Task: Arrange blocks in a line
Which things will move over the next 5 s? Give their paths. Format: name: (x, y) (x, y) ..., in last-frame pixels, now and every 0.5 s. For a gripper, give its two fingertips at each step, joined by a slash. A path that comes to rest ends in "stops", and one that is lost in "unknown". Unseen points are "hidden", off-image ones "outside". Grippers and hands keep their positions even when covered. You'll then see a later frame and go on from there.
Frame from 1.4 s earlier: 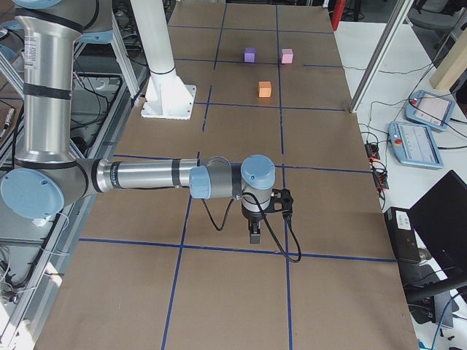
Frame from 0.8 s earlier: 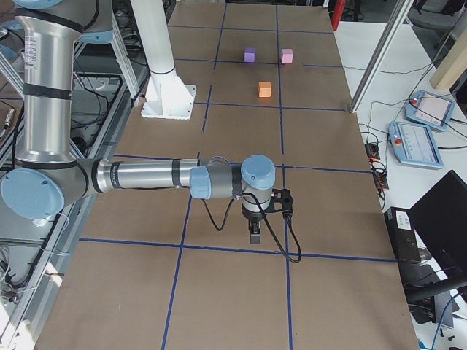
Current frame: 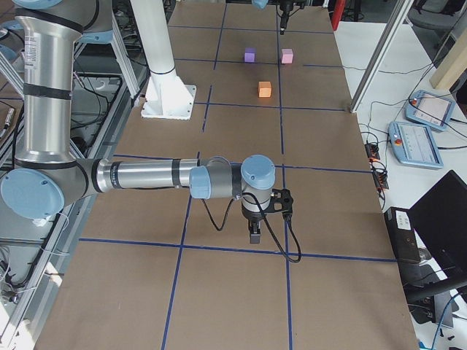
orange block: (265, 89) (265, 89) (265, 89) (266, 85) (268, 80) (269, 75) (269, 67) (269, 58) stops
right gripper: (282, 34)/(282, 31) (276, 64)/(276, 60) (272, 81)/(272, 76) (271, 83)/(271, 78) (270, 81)/(270, 76) (270, 78)/(270, 73) (269, 69)/(270, 65) (269, 61)/(269, 56) (273, 50)/(273, 46) (278, 42)/(279, 37) outside

